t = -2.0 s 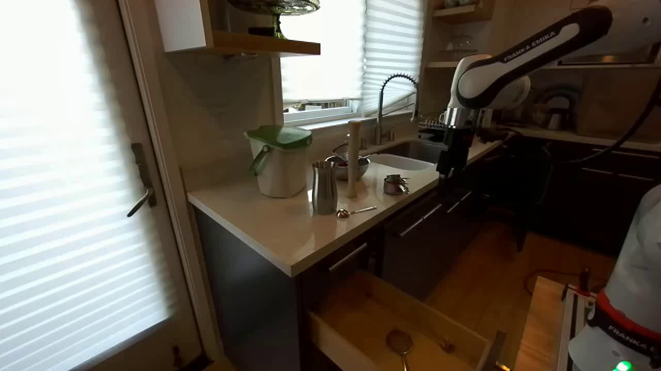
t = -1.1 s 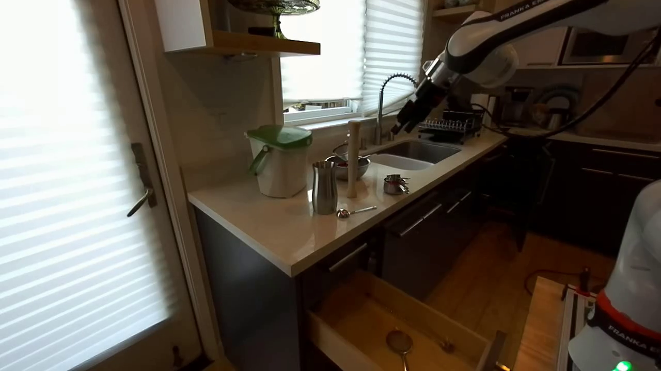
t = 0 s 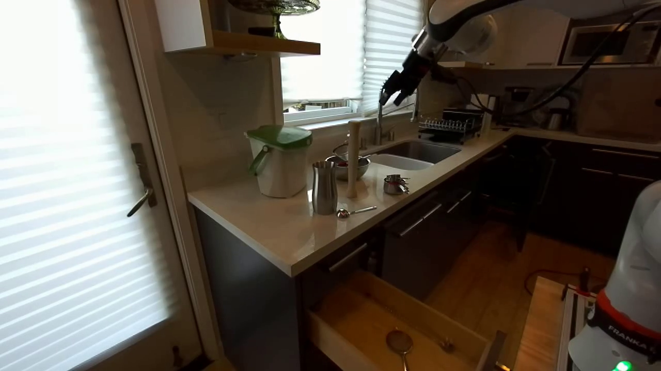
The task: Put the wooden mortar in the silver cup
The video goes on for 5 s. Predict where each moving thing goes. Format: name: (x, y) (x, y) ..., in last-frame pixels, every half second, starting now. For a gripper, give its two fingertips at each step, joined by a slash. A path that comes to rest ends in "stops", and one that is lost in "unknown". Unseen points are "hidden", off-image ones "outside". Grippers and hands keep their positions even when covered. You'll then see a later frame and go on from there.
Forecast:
wooden pestle: (353, 159) (353, 159) (353, 159) (353, 159) (353, 159) (353, 159) (353, 159) (354, 156) (359, 132) (357, 99) (333, 105)
gripper: (396, 105)/(383, 105) (386, 111)/(372, 109) (374, 115)/(359, 110) (368, 120)/(352, 116) (368, 122)/(353, 120) (365, 126)/(349, 123) (360, 129)/(348, 127) (358, 128)/(350, 128) (365, 102)/(359, 99) (372, 53)/(366, 48) (346, 64)/(340, 59)

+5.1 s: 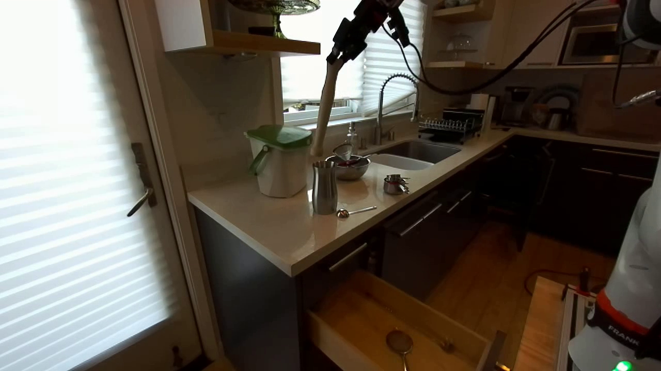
wooden pestle: (326, 106) (321, 113) (327, 113) (333, 120) (333, 125) (333, 130) (332, 138) (332, 146) (332, 156) (333, 163) (334, 166)
gripper: (337, 70)/(330, 65) (331, 76)/(324, 72) (337, 74)/(330, 70) (343, 81)/(337, 78) (343, 85)/(337, 81) (341, 94)/(334, 91) (338, 101)/(331, 98) (338, 112)/(331, 109) (337, 119)/(330, 117) (339, 126)/(332, 124) (339, 131)/(331, 129)

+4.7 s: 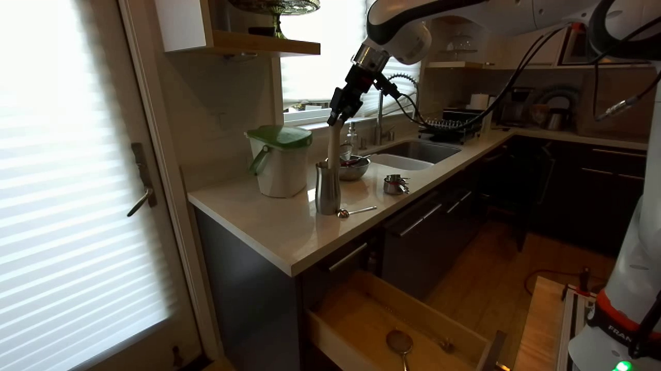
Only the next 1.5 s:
gripper: (339, 128)/(332, 126) (339, 132)/(331, 130) (342, 125)/(331, 123) (365, 94)/(355, 92)

